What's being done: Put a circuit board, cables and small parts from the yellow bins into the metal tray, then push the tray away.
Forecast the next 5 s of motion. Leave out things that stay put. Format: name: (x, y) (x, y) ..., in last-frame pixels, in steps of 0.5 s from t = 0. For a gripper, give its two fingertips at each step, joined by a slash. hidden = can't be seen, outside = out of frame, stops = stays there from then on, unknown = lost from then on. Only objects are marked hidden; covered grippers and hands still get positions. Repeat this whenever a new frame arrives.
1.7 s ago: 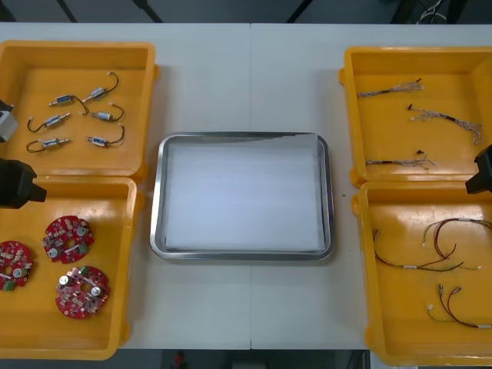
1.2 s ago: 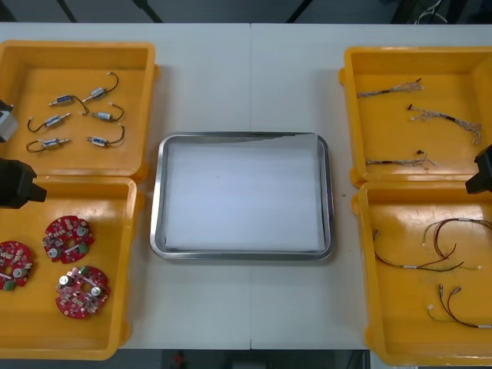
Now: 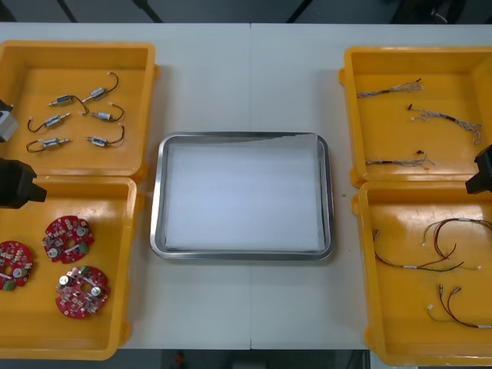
left gripper: (37, 192)/(31, 178) (37, 192)/(31, 178) (37, 192)/(31, 178) (37, 192)/(31, 178) (37, 192)/(31, 178) (37, 193)/(31, 179) (34, 200)/(28, 186) (32, 208)/(22, 194) (18, 220)/(9, 209) (9, 232)/(0, 224) (11, 242)/(0, 233)
right gripper: (470, 187)/(489, 177) (470, 187)/(489, 177) (470, 187)/(489, 177) (470, 187)/(489, 177) (470, 187)/(489, 177) (470, 187)/(489, 177) (471, 194)/(489, 184) (473, 213)/(490, 203) (481, 241)/(490, 232) (486, 260)/(490, 251) (485, 267)/(490, 259)

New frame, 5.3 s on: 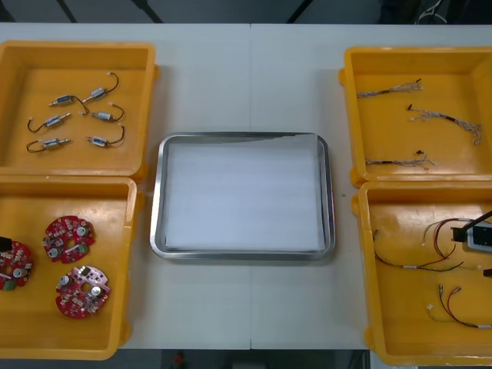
round red circuit board: (9, 265) (9, 265) (9, 265) (9, 265) (8, 263) (6, 259) (7, 258) (8, 258) (11, 258) (10, 251) (2, 224)
left gripper: (11, 244)/(0, 237) (20, 262)/(0, 255) (30, 267)/(0, 261) (35, 270)/(0, 265) (35, 269)/(0, 265) (34, 265)/(0, 262) (36, 261)/(0, 260) (39, 264)/(0, 261) (34, 261)/(0, 258) (30, 252)/(0, 251) (15, 223)/(0, 221)
right gripper: (485, 274)/(490, 266) outside outside outside (486, 324)/(490, 309) (487, 322)/(490, 308) (484, 320)/(489, 303) (489, 315)/(490, 299) (487, 323)/(490, 307) (487, 331)/(490, 315) (480, 332)/(490, 316)

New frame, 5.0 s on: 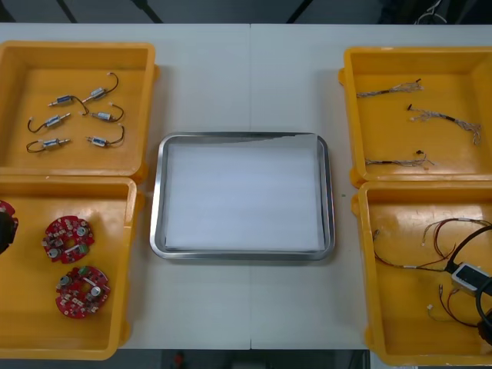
round red circuit board: (2, 224) hidden (24, 188) (87, 182) (143, 196) (180, 201) (193, 211) (194, 213) stops
red and black cable: (472, 314) (472, 313) (472, 309) (469, 292) (464, 267) (471, 240) (468, 215) (455, 189) (445, 186) (423, 186) (341, 198)
left gripper: (15, 223)/(0, 221) outside (54, 183)/(7, 183) (114, 172)/(61, 183) (167, 182)/(119, 200) (203, 190)/(157, 207) (215, 199)/(172, 218) (217, 200)/(173, 220) (224, 194)/(173, 217) (219, 163)/(186, 180) (163, 110)/(136, 134)
right gripper: (480, 332)/(490, 316) (478, 329)/(484, 320) (476, 324)/(481, 317) (471, 304)/(476, 297) (472, 278)/(477, 271) (481, 253)/(486, 246) (473, 226)/(478, 220) (457, 199)/(463, 192) (447, 195)/(453, 189) (426, 194)/(432, 188) (348, 206)/(352, 198)

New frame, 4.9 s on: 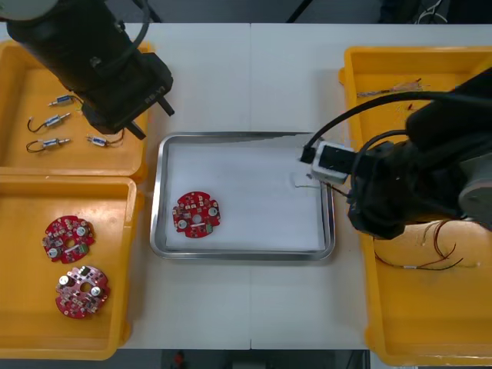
red and black cable: (348, 196) (296, 208) (277, 219) (269, 227) stops
left gripper: (171, 114)/(143, 138) (111, 86)/(88, 113) (62, 74)/(46, 102) (25, 68)/(16, 97) (22, 74)/(17, 101) (41, 87)/(37, 114) (52, 94)/(50, 120) (56, 97)/(55, 121) (54, 103)/(53, 127) (52, 115)/(52, 138) (52, 119)/(52, 132)
right gripper: (355, 204)/(360, 197) (300, 215)/(301, 207) (281, 226)/(281, 219) (275, 236)/(274, 226) (288, 226)/(290, 206) (332, 163)/(344, 144) (388, 130)/(404, 112) (447, 123)/(462, 105) (459, 121)/(474, 105) (452, 118)/(466, 102) (445, 123)/(459, 107)

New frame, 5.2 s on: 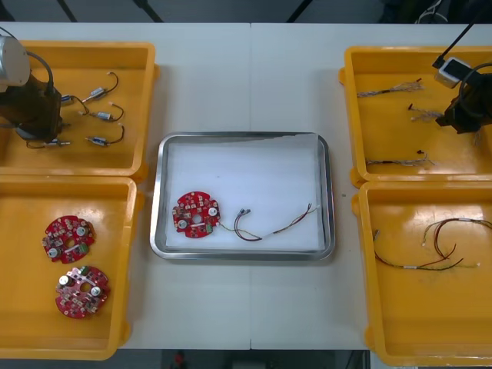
small silver solenoid with wire: (51, 125) (45, 117) (37, 107) (53, 105) (84, 106) (131, 122) (176, 141) (193, 163) (195, 174) stops
twisted multicolour wire bundle: (447, 120) (447, 120) (447, 120) (445, 120) (443, 121) (438, 125) (440, 125) (444, 118) (448, 99) (448, 102) (430, 120)
left gripper: (52, 120)/(52, 130) (49, 112)/(47, 122) (43, 102)/(40, 112) (60, 100)/(56, 110) (91, 103)/(85, 113) (138, 119)/(132, 129) (182, 139)/(177, 148) (198, 161)/(193, 169) (200, 173)/(196, 181) (202, 171)/(193, 185) (205, 162)/(192, 185)
right gripper: (443, 125)/(457, 109) (447, 128)/(460, 113) (453, 130)/(465, 116) (453, 129)/(462, 118) (449, 126)/(454, 118) (444, 129)/(449, 123) (447, 129)/(452, 122) (453, 119)/(458, 113) (456, 99)/(460, 93) (455, 103)/(460, 96) (437, 120)/(441, 114)

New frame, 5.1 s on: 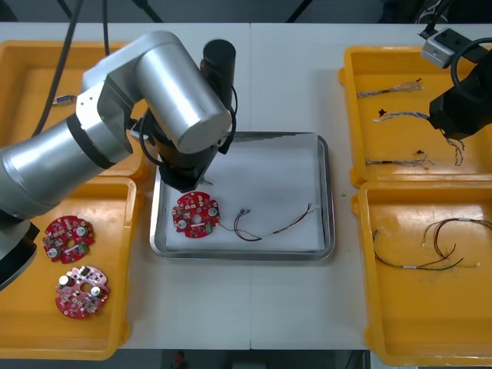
twisted multicolour wire bundle: (425, 125) (412, 125) (380, 142) (288, 153) (283, 160) (278, 167) (275, 171) stops
left gripper: (206, 160)/(191, 184) (148, 104)/(125, 131) (67, 80)/(41, 108) (41, 81)/(13, 106) (44, 93)/(23, 119) (47, 105)/(34, 132) (51, 115)/(42, 141) (54, 121)/(46, 146) (58, 127)/(50, 151) (57, 134)/(51, 150) (55, 138)/(52, 149)
right gripper: (432, 124)/(437, 118) (419, 124)/(424, 118) (383, 141)/(387, 135) (291, 152)/(294, 145) (288, 161)/(290, 152) (284, 169)/(286, 158) (294, 165)/(296, 151) (326, 140)/(330, 125) (357, 116)/(364, 98) (398, 119)/(406, 99) (424, 125)/(432, 104)

